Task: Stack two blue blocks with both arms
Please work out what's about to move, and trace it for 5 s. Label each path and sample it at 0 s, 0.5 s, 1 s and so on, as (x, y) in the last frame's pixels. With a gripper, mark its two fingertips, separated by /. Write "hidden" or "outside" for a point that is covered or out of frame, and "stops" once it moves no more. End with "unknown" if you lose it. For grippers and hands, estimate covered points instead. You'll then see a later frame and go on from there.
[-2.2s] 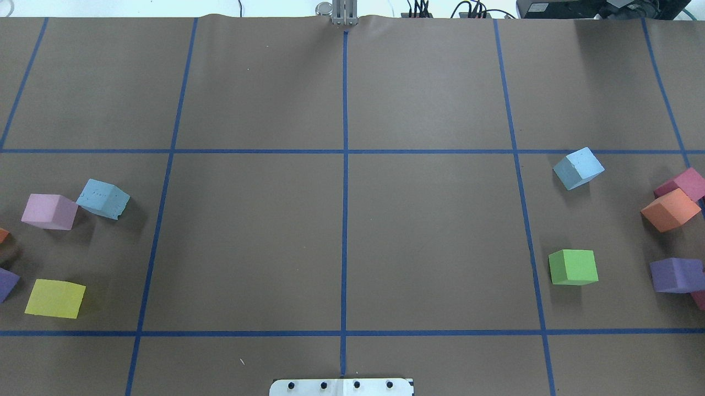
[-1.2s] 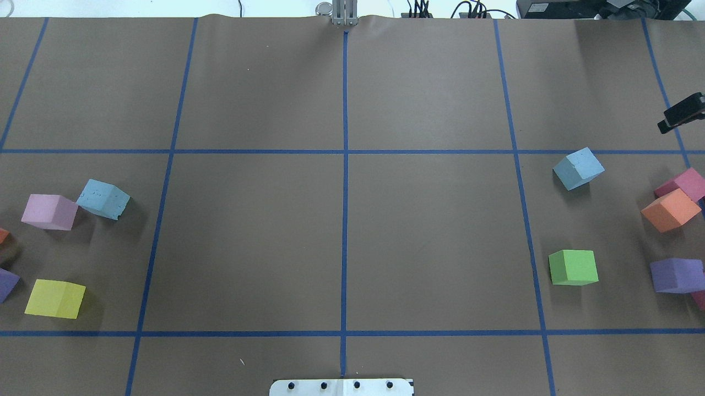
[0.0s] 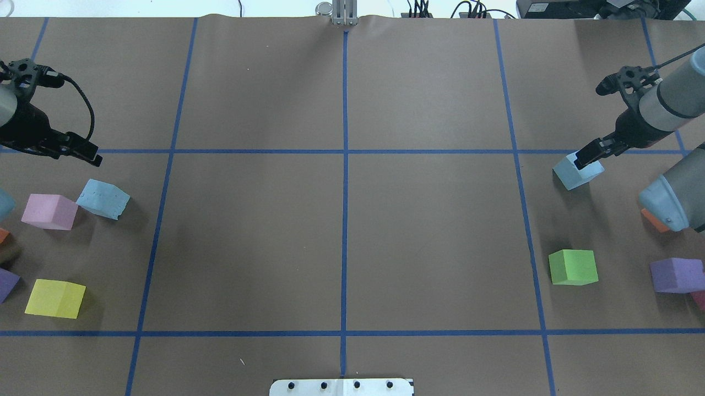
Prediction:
light blue block: (578, 168) (578, 168) (578, 168) (578, 168) (578, 168) (578, 168) (577, 169) (571, 169) (562, 165) (534, 155) (479, 152)
light blue block: (102, 199) (102, 199) (102, 199) (102, 199) (102, 199) (102, 199) (102, 199) (104, 200) (109, 197) (126, 180) (151, 157)
robot's left gripper: (60, 155)/(98, 162) (64, 158)/(101, 164) (68, 166)/(106, 175) (67, 176)/(105, 185) (71, 183)/(109, 193) (72, 195)/(110, 205) (80, 203)/(116, 212) (87, 205)/(117, 213) (97, 204)/(120, 210) (110, 190)/(135, 196) (141, 163)/(168, 163)
robot's right gripper: (578, 165)/(612, 152) (567, 164)/(601, 151) (567, 167)/(600, 153) (564, 167)/(597, 153) (562, 168)/(594, 153) (562, 171)/(591, 158) (561, 172)/(586, 161) (556, 172)/(576, 162) (548, 166)/(566, 156) (524, 150)/(543, 143) (464, 145)/(486, 143)

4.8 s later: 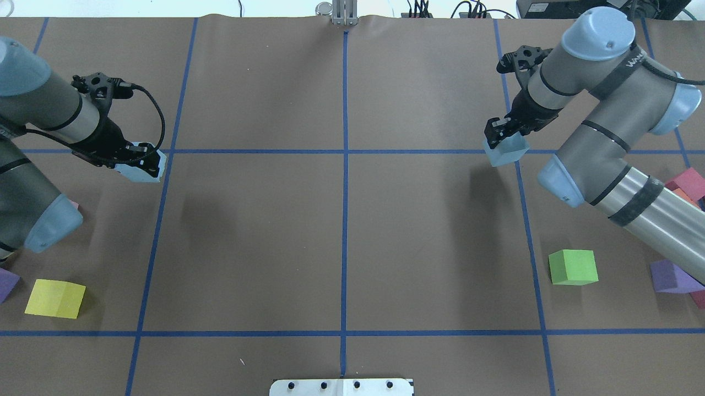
light blue block: (506, 147) (437, 159) (386, 171) (356, 186) (349, 194) stops
light blue block: (141, 163) (166, 147) (189, 136) (205, 134) (213, 138) (225, 139) (264, 140) (302, 143) (325, 156) (337, 167) (342, 177)
robot's left gripper: (129, 171)/(155, 173) (157, 153)/(186, 150) (179, 143)/(208, 137) (195, 142)/(224, 135) (203, 146)/(232, 140) (213, 146)/(242, 139) (247, 144)/(276, 139) (290, 148)/(319, 146) (312, 161)/(340, 160) (324, 172)/(352, 173) (328, 180)/(357, 182)
robot's right gripper: (491, 145)/(511, 140) (423, 153)/(445, 153) (369, 164)/(392, 165) (345, 179)/(368, 180) (337, 189)/(360, 189) (331, 182)/(368, 183) (365, 154)/(405, 154) (402, 130)/(441, 128) (422, 118)/(461, 114) stops

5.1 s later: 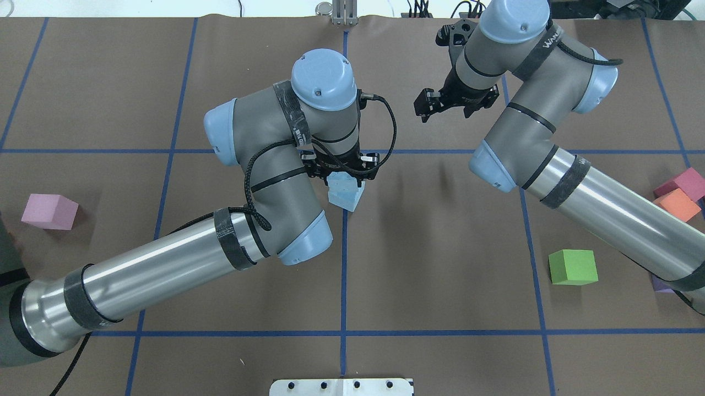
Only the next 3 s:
robot's left gripper: (328, 180)/(357, 182) (323, 176)/(363, 178) (318, 160)/(361, 163) (247, 92)/(294, 96) (72, 23)/(117, 38) outside outside
robot's right gripper: (425, 119)/(463, 114) (424, 119)/(463, 114) (435, 105)/(474, 100) (514, 87)/(558, 84) (670, 103)/outside outside outside

